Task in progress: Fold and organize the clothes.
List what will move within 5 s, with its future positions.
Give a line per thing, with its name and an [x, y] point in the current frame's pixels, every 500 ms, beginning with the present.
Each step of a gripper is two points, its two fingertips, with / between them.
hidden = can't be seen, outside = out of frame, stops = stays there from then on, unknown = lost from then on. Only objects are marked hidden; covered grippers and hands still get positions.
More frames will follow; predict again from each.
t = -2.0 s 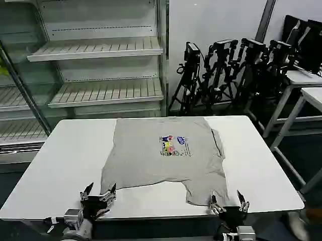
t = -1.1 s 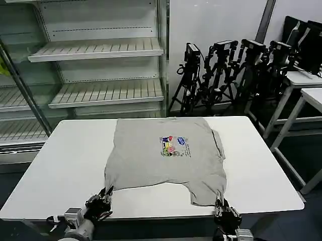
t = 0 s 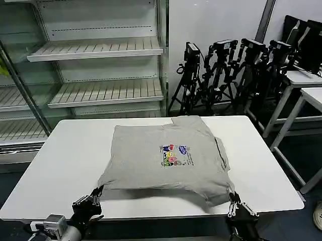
gray printed shirt: [169, 160] [169, 152] [168, 148] [167, 148] [166, 148] [166, 149] [169, 161] [169, 172] stops
robot's left gripper: [103, 180]/[103, 180] [108, 161]/[108, 161] [105, 150]/[122, 152] [105, 154]/[122, 156] [113, 164]/[114, 164] [115, 168]/[115, 168] [103, 188]/[121, 189] [87, 181]/[108, 181] [96, 148]/[114, 148] [109, 142]/[125, 142] [117, 141]/[119, 141]
robot's right gripper: [228, 177]/[228, 177] [223, 152]/[223, 152] [205, 143]/[223, 141] [206, 150]/[223, 147] [215, 161]/[215, 161] [216, 166]/[216, 166] [216, 183]/[235, 180] [222, 161]/[243, 159] [210, 132]/[227, 131] [200, 123]/[214, 121] [198, 126]/[198, 126]

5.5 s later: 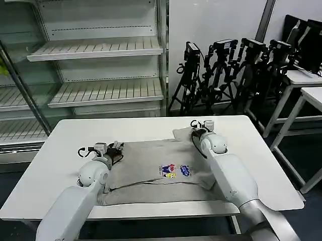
gray printed shirt: [167, 171] [165, 168] [164, 165] [165, 171] [167, 175] [167, 175] [168, 175] [169, 175] [167, 176] [134, 177] [145, 176]
robot's left gripper: [119, 142]/[120, 142] [117, 139]/[117, 139] [112, 137]/[113, 137] [117, 157]/[122, 157] [109, 164]/[126, 167] [100, 166]/[118, 166] [112, 173]/[113, 173] [114, 174]/[114, 173] [110, 173]/[110, 173] [68, 162]/[69, 161] [114, 154]/[115, 154]
robot's right gripper: [195, 129]/[195, 129] [195, 116]/[195, 116] [202, 117]/[202, 117] [205, 146]/[207, 146] [203, 159]/[220, 157] [213, 164]/[232, 162] [218, 171]/[238, 169] [218, 175]/[239, 174] [219, 175]/[240, 174] [219, 175]/[240, 174] [221, 177]/[242, 177]

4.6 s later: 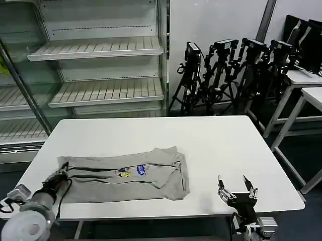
gray printed shirt: [126, 177] [148, 176] [156, 175] [155, 175] [155, 175] [155, 175] [155, 175] [155, 175] [145, 175] [110, 173] [74, 165]
robot's left gripper: [66, 160]/[67, 159] [129, 154]/[129, 154] [160, 155]/[172, 147] [158, 151]/[171, 145] [115, 162]/[129, 156] [114, 173]/[127, 167] [125, 173]/[137, 167] [134, 169]/[134, 168] [133, 165]/[134, 165] [86, 158]/[86, 157] [51, 139]/[52, 139]
robot's right gripper: [219, 175]/[240, 174] [221, 178]/[243, 178] [222, 181]/[243, 181] [219, 182]/[240, 181] [212, 184]/[233, 183] [213, 184]/[234, 183] [217, 184]/[239, 182] [220, 184]/[241, 183] [222, 183]/[245, 183] [217, 180]/[239, 179] [214, 178]/[236, 177]

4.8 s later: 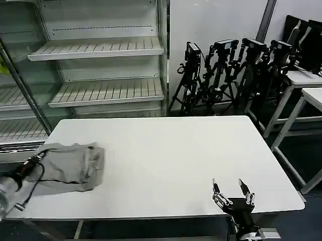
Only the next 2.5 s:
gray printed shirt: [65, 169] [87, 160] [143, 159] [158, 159] [161, 159] [161, 159]
robot's left gripper: [45, 148]/[46, 147] [101, 144]/[102, 144] [165, 147]/[178, 143] [183, 141]/[199, 140] [153, 138]/[169, 138] [101, 146]/[122, 146]
robot's right gripper: [214, 178]/[235, 177] [217, 179]/[239, 179] [219, 178]/[242, 179] [218, 178]/[240, 178] [221, 170]/[244, 171] [219, 166]/[243, 166]

